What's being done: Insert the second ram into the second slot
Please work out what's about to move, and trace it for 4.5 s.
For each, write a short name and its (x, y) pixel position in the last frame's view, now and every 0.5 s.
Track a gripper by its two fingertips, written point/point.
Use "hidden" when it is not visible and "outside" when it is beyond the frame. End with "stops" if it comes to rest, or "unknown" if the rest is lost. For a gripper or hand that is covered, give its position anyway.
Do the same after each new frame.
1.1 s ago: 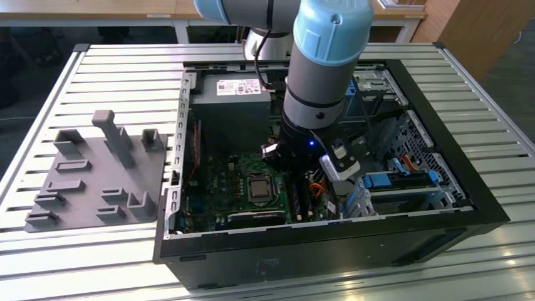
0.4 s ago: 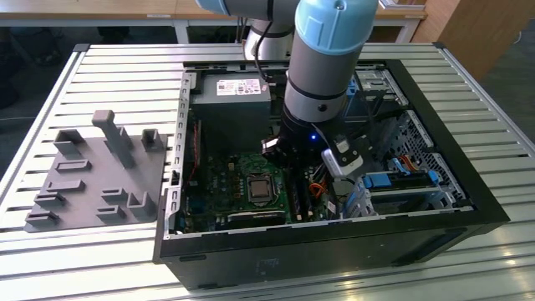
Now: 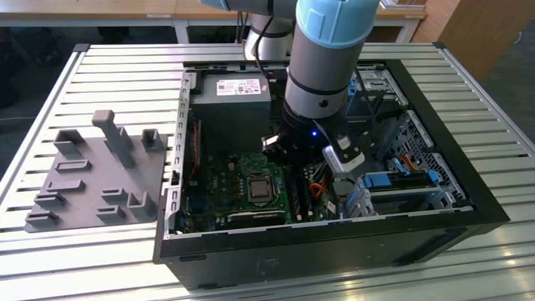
gripper: (299, 181)/(293, 181) (297, 181)/(296, 181) (296, 181)/(296, 181) (296, 182)/(296, 182) (296, 183)/(296, 183) (296, 184)/(296, 184) (296, 181)/(296, 181) (297, 177)/(297, 177) (298, 174)/(298, 174) (298, 171)/(298, 171)

